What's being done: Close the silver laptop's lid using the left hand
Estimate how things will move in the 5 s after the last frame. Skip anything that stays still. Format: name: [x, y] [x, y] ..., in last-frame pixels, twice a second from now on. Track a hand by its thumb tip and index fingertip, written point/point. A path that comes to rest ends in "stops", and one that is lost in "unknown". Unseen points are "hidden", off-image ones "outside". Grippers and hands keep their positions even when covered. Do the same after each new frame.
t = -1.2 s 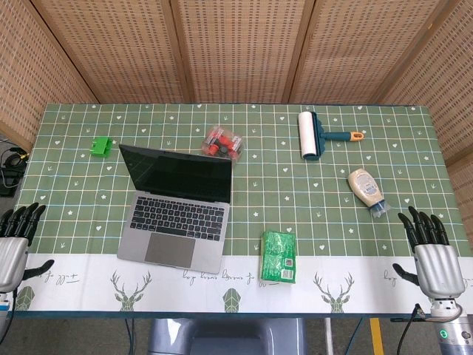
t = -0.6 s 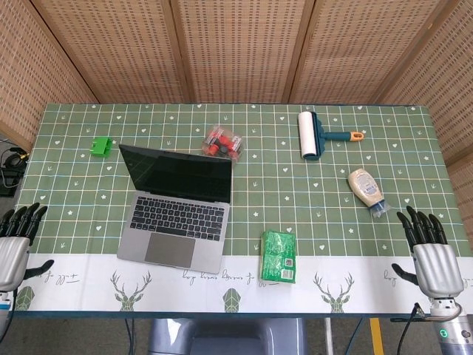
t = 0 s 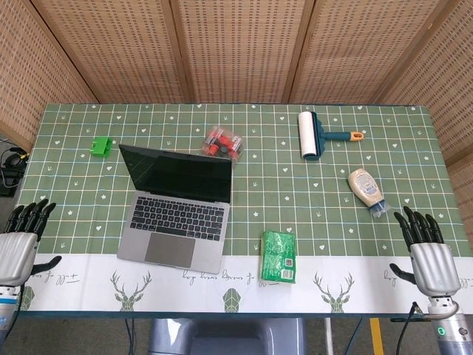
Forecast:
silver laptop: [177, 208] [177, 208] [177, 208] [177, 208] [176, 209] [176, 215] [175, 226] [174, 231] stops
left robot hand: [61, 257]/[55, 204] [80, 203]/[97, 172] [129, 161]/[150, 140] [158, 155]/[176, 141] [173, 158]/[186, 151] [172, 164]/[181, 164] [171, 179]/[179, 182] [164, 202]/[171, 208] [159, 222]/[165, 228] [158, 236]/[166, 242] [160, 248]/[169, 254]
right robot hand: [390, 265]/[395, 213] [393, 262]/[399, 210] [400, 257]/[410, 206] [403, 256]/[413, 205] [402, 256]/[412, 205] [399, 257]/[407, 207] [395, 259]/[403, 210] [393, 261]/[400, 211] [392, 262]/[398, 213] stops

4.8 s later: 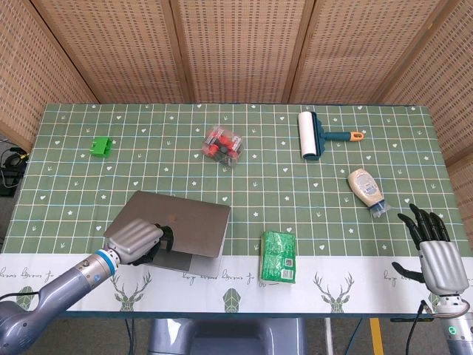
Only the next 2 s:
left robot hand: [159, 245]/[168, 251] [161, 253]/[171, 260] [162, 260]/[171, 266] [161, 258]/[172, 264] [146, 253]/[158, 224]

